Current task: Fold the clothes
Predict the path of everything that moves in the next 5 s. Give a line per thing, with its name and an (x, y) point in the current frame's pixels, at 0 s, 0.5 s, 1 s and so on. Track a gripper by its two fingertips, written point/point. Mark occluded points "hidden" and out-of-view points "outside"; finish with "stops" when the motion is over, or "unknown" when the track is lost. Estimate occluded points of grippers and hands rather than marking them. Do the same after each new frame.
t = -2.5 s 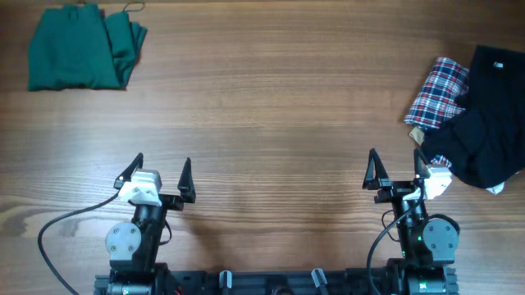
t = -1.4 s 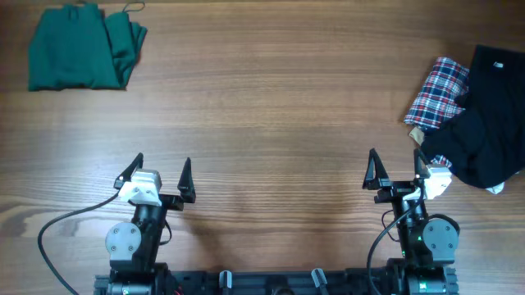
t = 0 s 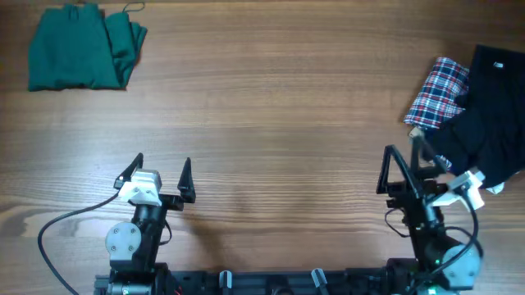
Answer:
black polo shirt: (488, 121) (488, 121) (488, 121) (488, 121) (488, 121) (483, 116) (432, 95) (312, 101) (291, 112) (283, 116) (283, 116)
robot's right gripper: (391, 146)/(416, 136) (444, 41)/(488, 63) (481, 54)/(517, 78) (478, 79)/(512, 98) (481, 89)/(504, 98) (498, 69)/(499, 70) (399, 29)/(399, 30) (240, 75)/(246, 76) (220, 82)/(244, 86) (349, 98)/(382, 114) (384, 102)/(414, 117)

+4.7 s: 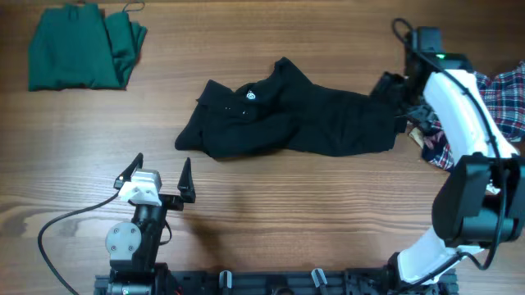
black polo shirt: (283, 116) (283, 116) (283, 116) (283, 116) (283, 116) (284, 115) (290, 113) (293, 124) stops
robot's left gripper: (143, 155)/(187, 159) (143, 155)/(187, 159) (143, 155)/(187, 159) (143, 155)/(187, 159) (143, 155)/(187, 159) (151, 154)/(194, 162) (167, 162)/(203, 166) (189, 169)/(209, 164) (203, 174)/(209, 156) (215, 175)/(230, 153) (196, 172)/(220, 149)
robot's right gripper: (380, 99)/(415, 120) (383, 110)/(402, 120) (384, 112)/(395, 117) (380, 116)/(399, 123) (384, 134)/(384, 134) (380, 112)/(380, 112) (394, 75)/(394, 75) stops

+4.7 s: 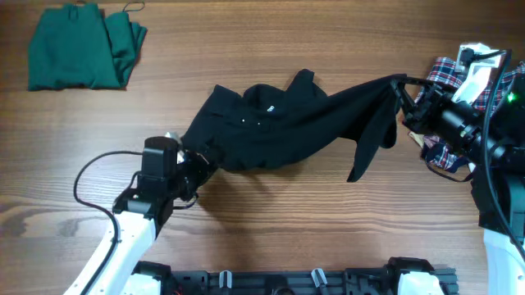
black polo shirt: (292, 124) (294, 124) (294, 124) (297, 129) (300, 134) (294, 161) (283, 102) (261, 102) stops
robot's left gripper: (201, 175)/(222, 151) (195, 164)/(220, 142) (207, 161)/(228, 142) (218, 152)/(218, 152) (201, 142)/(201, 142) (169, 152)/(169, 152) (181, 83)/(181, 83) (170, 107)/(208, 95) (179, 135)/(213, 121) (176, 133)/(208, 118) (198, 128)/(209, 123)
robot's right gripper: (394, 79)/(395, 79) (395, 79)/(395, 79) (395, 79)/(396, 79) (401, 77)/(401, 78) (409, 76)/(409, 76) (426, 93)/(426, 93) (408, 37)/(408, 38) (376, 44)/(407, 64) (377, 65)/(412, 81) (375, 68)/(410, 82) (369, 81)/(398, 92)

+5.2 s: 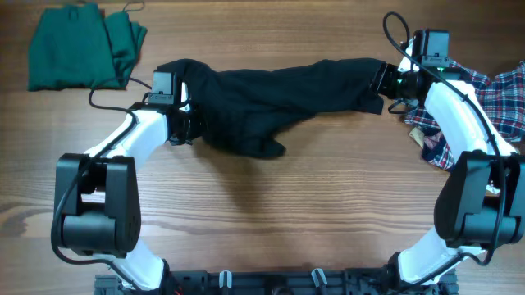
black polo shirt: (261, 102) (261, 102) (265, 105) (270, 108) (269, 112) (271, 114) (271, 114) (270, 115) (269, 116) (263, 127) (266, 152)
robot's left gripper: (204, 126)/(204, 126) (204, 126)/(204, 126) (204, 127)/(204, 127) (204, 130)/(204, 130) (203, 130)/(204, 130) (200, 132)/(201, 132) (200, 132)/(200, 132) (200, 132)/(200, 132) (192, 130)/(192, 130) (169, 123)/(169, 123) (123, 148)/(123, 148)
robot's right gripper: (371, 81)/(396, 90) (355, 89)/(380, 93) (365, 93)/(366, 93) (390, 61)/(391, 61) (381, 89)/(405, 96) (378, 132)/(394, 139) (366, 132)/(390, 133) (371, 142)/(371, 142) (372, 131)/(372, 131) (389, 105)/(390, 105) (428, 98)/(429, 98)

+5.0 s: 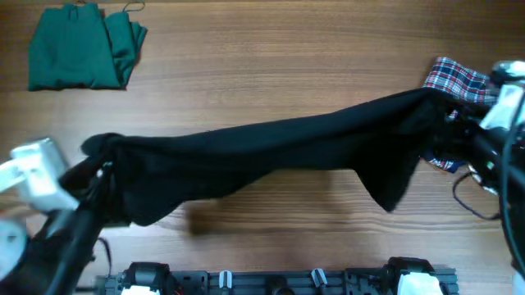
black polo shirt: (267, 153) (251, 175) (252, 157) (268, 113) (275, 105) (273, 110) (273, 110) (273, 110) (271, 119) stops
robot's left gripper: (116, 150)/(117, 150) (62, 191)/(62, 191) (38, 171)/(38, 171) (101, 65)/(101, 65) (144, 30)/(170, 19) (155, 99)/(198, 87) (238, 158)/(238, 158) (241, 183)/(241, 183) (227, 221)/(227, 221) (185, 213)/(186, 212) (221, 184)/(222, 184)
robot's right gripper: (433, 97)/(433, 97) (466, 103)/(466, 103) (486, 102)/(486, 102) (438, 39)/(438, 39) (395, 24)/(405, 30) (388, 56)/(408, 65) (390, 79)/(392, 80) (377, 101)/(379, 101) (376, 103)/(379, 103) (372, 114)/(374, 115) (370, 109)/(374, 110)

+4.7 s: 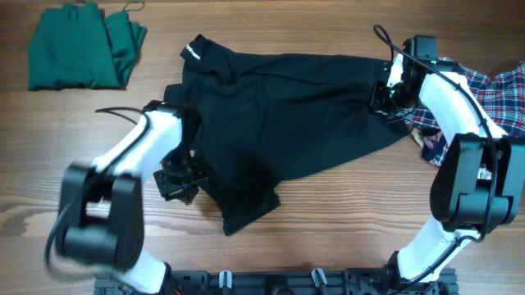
black polo shirt: (270, 120) (270, 120) (270, 120) (266, 124) (265, 125) (265, 125) (269, 128) (270, 129) (270, 129) (269, 132) (268, 137)
robot's left gripper: (188, 205)/(188, 205) (224, 190)/(224, 190) (220, 186)/(220, 186) (196, 197)/(196, 197) (168, 201)/(168, 201) (199, 183)/(199, 183) (218, 193)/(218, 193) (221, 186)/(221, 186) (226, 188)/(226, 188) (229, 199)/(229, 199) (232, 218)/(232, 218)
robot's right gripper: (371, 110)/(374, 111) (370, 108)/(374, 110) (370, 105)/(374, 107) (370, 107)/(374, 108) (370, 112)/(374, 113) (369, 133)/(369, 134) (384, 166)/(384, 166) (387, 165)/(387, 165) (396, 137)/(396, 137) (389, 156)/(389, 156) (387, 163)/(387, 163)

